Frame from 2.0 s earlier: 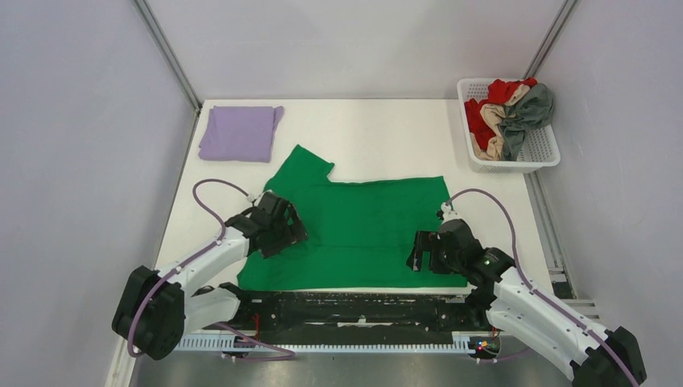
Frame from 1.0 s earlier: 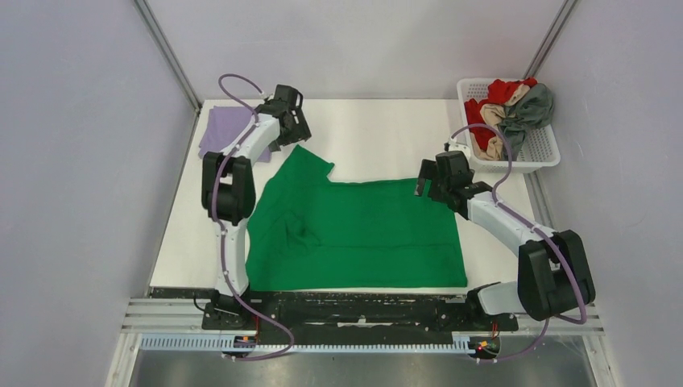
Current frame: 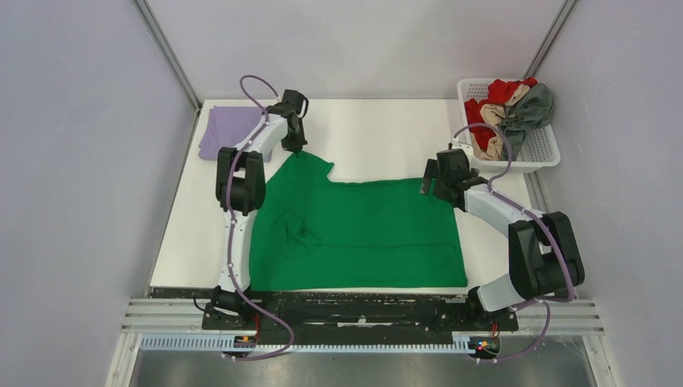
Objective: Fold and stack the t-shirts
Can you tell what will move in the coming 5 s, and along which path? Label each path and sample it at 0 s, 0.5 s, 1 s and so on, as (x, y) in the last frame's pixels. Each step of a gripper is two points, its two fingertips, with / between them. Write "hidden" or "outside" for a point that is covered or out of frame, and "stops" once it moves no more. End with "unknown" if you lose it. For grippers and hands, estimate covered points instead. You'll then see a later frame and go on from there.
green t-shirt: (351, 230) (351, 231) (351, 231) (351, 231) (351, 233) (353, 241) (353, 246) stops
robot's left gripper: (298, 152)/(298, 152) (300, 160)/(300, 160) (298, 161)/(298, 161) (296, 163)/(296, 163) (287, 171)/(287, 171) (275, 195)/(275, 195) (271, 219)/(271, 219) (272, 244)/(273, 243) (266, 239)/(292, 225) (290, 230)/(317, 221) (295, 239)/(322, 231)
robot's right gripper: (428, 188)/(457, 194) (431, 171)/(451, 176) (437, 175)/(445, 177) (442, 172)/(442, 173) (446, 183)/(447, 183) (451, 191)/(451, 191) (451, 195)/(452, 195) (451, 211)/(452, 211) (445, 215)/(476, 221) (440, 212)/(471, 215) (438, 212)/(469, 215)

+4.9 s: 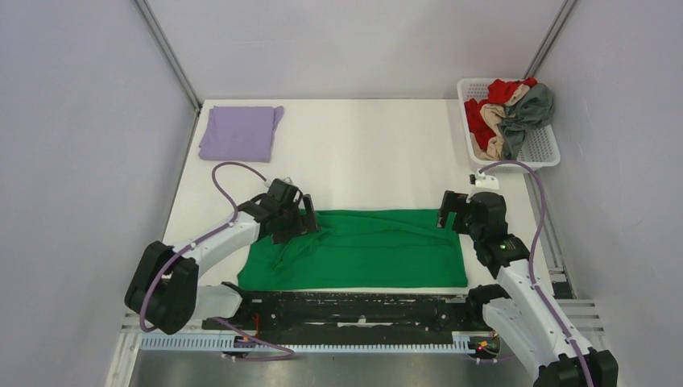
green t-shirt: (353, 250) (353, 250) (353, 250) (353, 250) (356, 236) (363, 213) (373, 192) (366, 190) stops
robot's left gripper: (293, 238)/(319, 229) (304, 256)/(330, 254) (303, 242)/(331, 241) (293, 236)/(320, 229) (290, 214)/(314, 201) (317, 168)/(339, 156) (352, 125)/(370, 112) (371, 116)/(386, 103) (372, 89)/(393, 80) (304, 194)/(330, 188) (301, 263)/(327, 257)
robot's right gripper: (438, 212)/(469, 215) (438, 213)/(469, 216) (434, 214)/(464, 215) (414, 221)/(439, 216) (391, 243)/(413, 233) (400, 232)/(426, 223) (388, 252)/(411, 237) (360, 280)/(378, 256) (363, 246)/(387, 227) (387, 239)/(415, 226) (391, 247)/(419, 234)

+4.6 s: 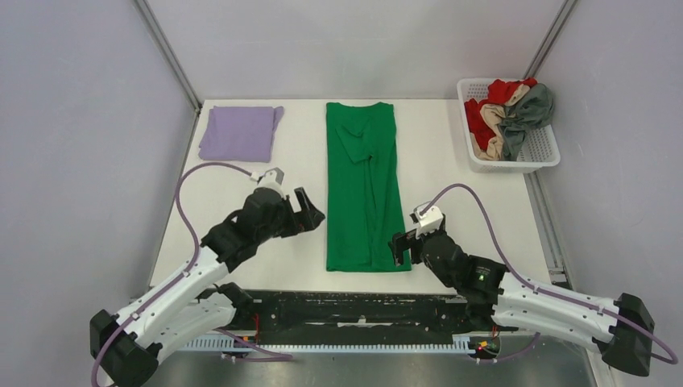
green t-shirt: (365, 189) (365, 189) (365, 189) (365, 190) (363, 196) (362, 201) (361, 200) (360, 189) (360, 179) (360, 174) (360, 172)
robot's left gripper: (298, 221)/(323, 215) (305, 265)/(328, 259) (322, 265)/(333, 263) (334, 264)/(334, 264) (330, 269)/(330, 269) (327, 283)/(327, 283) (339, 264)/(339, 264) (334, 236)/(334, 236) (332, 205)/(332, 205) (333, 182)/(333, 182) (329, 178)/(333, 178)
robot's right gripper: (388, 242)/(417, 229) (390, 249)/(418, 235) (398, 256)/(426, 246) (399, 266)/(417, 257) (398, 272)/(398, 272) (391, 288)/(391, 287) (387, 275)/(387, 274) (384, 243)/(385, 243) (386, 209)/(387, 209) (386, 187)/(386, 187) (383, 182)/(387, 181)

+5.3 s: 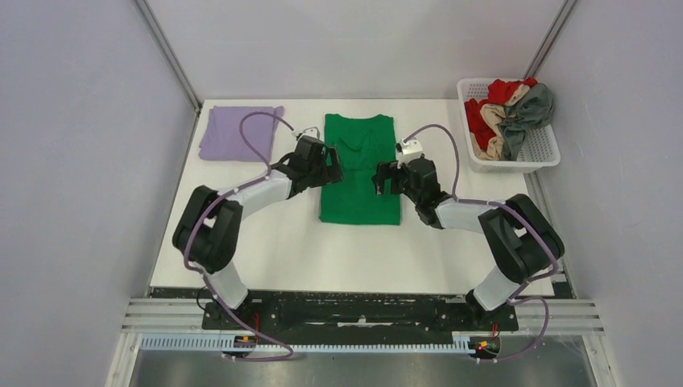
green t-shirt: (360, 172) (360, 172) (360, 172) (360, 172) (360, 171) (354, 191) (348, 205) (347, 199) (346, 191) (344, 184) (345, 181)
robot's left gripper: (315, 180)/(341, 174) (303, 213)/(328, 207) (315, 225)/(332, 219) (325, 219)/(330, 217) (330, 216)/(330, 216) (324, 236)/(324, 236) (314, 249)/(314, 249) (315, 208)/(315, 208) (315, 168)/(315, 168) (315, 156)/(315, 156) (315, 154)/(325, 149)
robot's right gripper: (373, 177)/(399, 171) (389, 209)/(415, 204) (391, 220)/(415, 213) (388, 225)/(412, 218) (389, 226)/(395, 224) (384, 239)/(384, 239) (380, 252)/(380, 252) (391, 208)/(391, 207) (391, 175)/(392, 175) (386, 160)/(386, 159) (383, 154)/(390, 154)

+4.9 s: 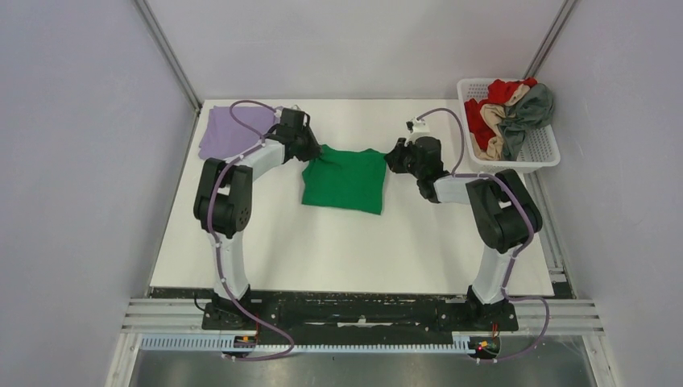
green t-shirt: (345, 181) (345, 181) (345, 181) (345, 180) (321, 162) (291, 144) (275, 137) (264, 130) (257, 127) (245, 128) (241, 129)
robot's left gripper: (318, 154)/(323, 151) (309, 152)/(332, 144) (308, 168)/(329, 164) (324, 164)/(325, 164) (303, 143)/(303, 143) (267, 115)/(267, 115) (257, 103)/(257, 103) (248, 90)/(248, 90) (235, 90)/(235, 90) (218, 102)/(218, 102) (195, 97)/(222, 100)
robot's right gripper: (386, 156)/(388, 156) (377, 155)/(401, 154) (395, 169)/(421, 165) (420, 178)/(451, 178) (429, 186)/(460, 187) (428, 189)/(460, 189) (428, 192)/(459, 192) (428, 192)/(459, 191) (430, 191)/(461, 191) (431, 192)/(463, 192) (432, 197)/(463, 197)

